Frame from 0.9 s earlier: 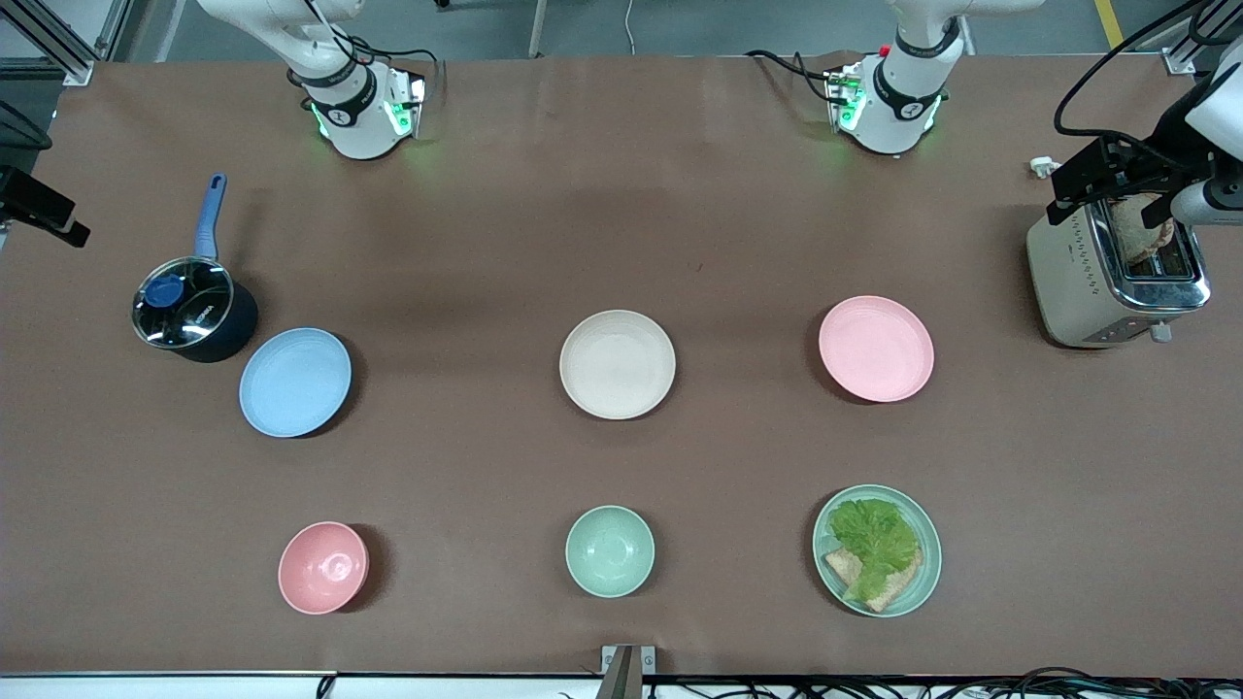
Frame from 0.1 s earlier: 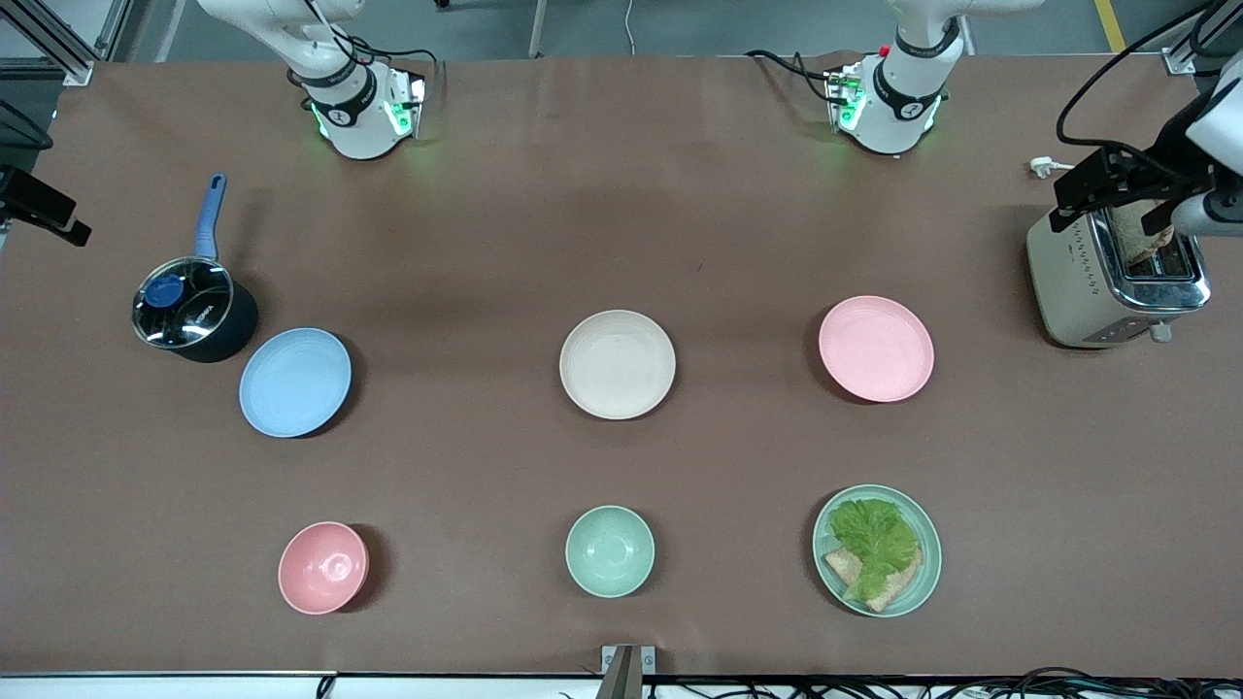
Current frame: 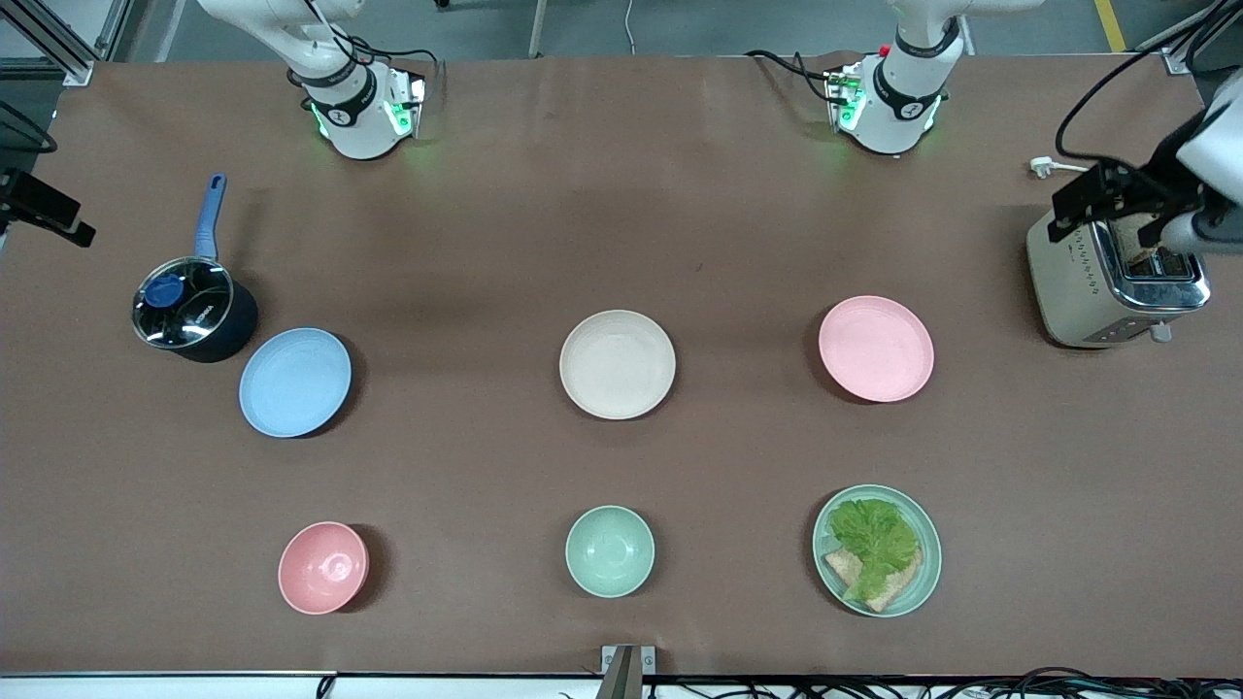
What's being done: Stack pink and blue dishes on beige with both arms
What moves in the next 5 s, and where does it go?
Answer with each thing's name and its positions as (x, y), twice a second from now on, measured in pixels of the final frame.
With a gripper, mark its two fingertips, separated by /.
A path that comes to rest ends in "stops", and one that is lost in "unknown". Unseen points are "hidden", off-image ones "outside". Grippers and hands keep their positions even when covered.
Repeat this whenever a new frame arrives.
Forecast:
pink plate: (876, 348) (876, 348) (876, 348) (876, 348) (817, 351) (735, 357) (653, 362) (604, 375) (612, 369) stops
blue plate: (295, 382) (295, 382) (295, 382) (295, 382) (286, 384) (273, 387) (260, 390) (315, 394) (406, 375) (491, 356) (573, 357)
robot's left gripper: (1051, 240)/(1133, 245) (972, 333)/(1033, 349) (921, 357)/(970, 370) (905, 358)/(934, 364) (914, 359)/(920, 360) (863, 361)/(867, 362) (709, 352)/(712, 353) (653, 361)/(656, 361) (669, 349)/(674, 348) (677, 351)/(709, 350) (801, 356)/(868, 360)
robot's right gripper: (13, 233)/(93, 241) (103, 341)/(158, 342) (203, 390)/(239, 384) (224, 390)/(257, 382) (247, 380)/(265, 376) (250, 383)/(252, 383) (207, 386)/(209, 386) (259, 385)/(261, 385) (343, 367)/(345, 367) (430, 347)/(432, 347) (516, 345)/(519, 345)

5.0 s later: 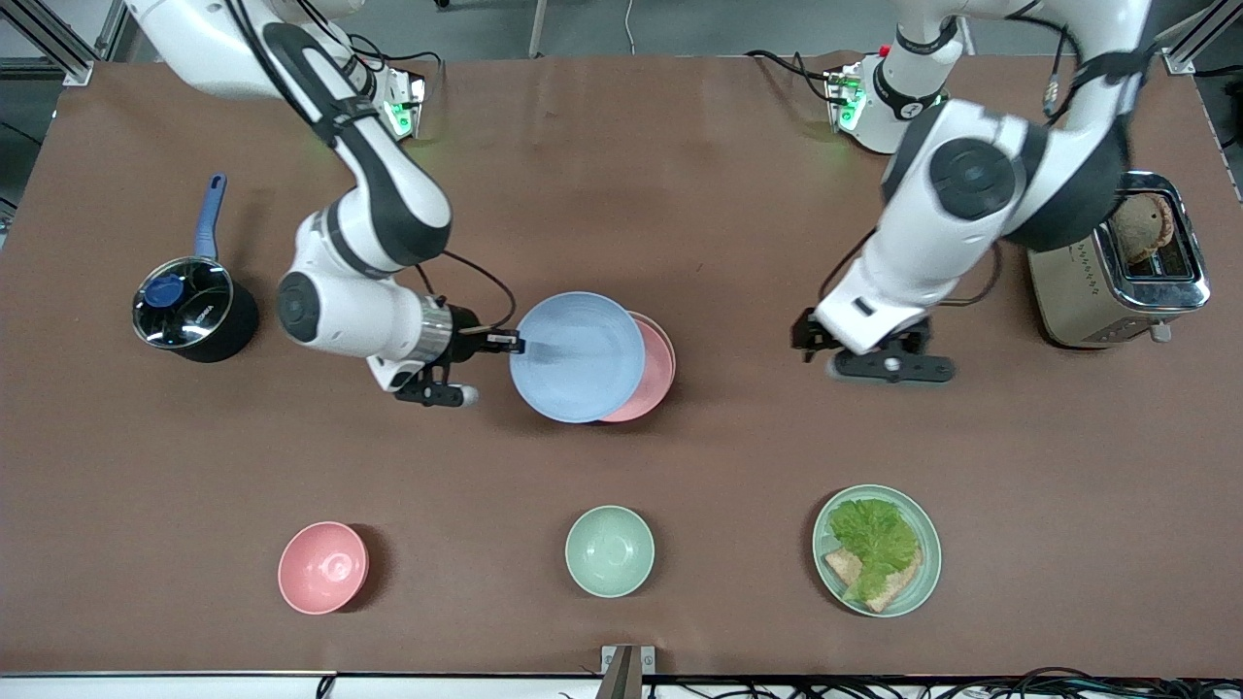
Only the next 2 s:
blue plate: (577, 357) (603, 359) (614, 359) stops
robot's left gripper: (809, 356)/(875, 361) (959, 303)/(1038, 314) (1047, 229)/(1136, 238) (1082, 214)/(1177, 222) (1082, 214)/(1177, 219)
robot's right gripper: (520, 345)/(523, 345) (559, 348)/(562, 348) (560, 345)/(562, 345) (553, 347)/(570, 348) (424, 325)/(473, 329)

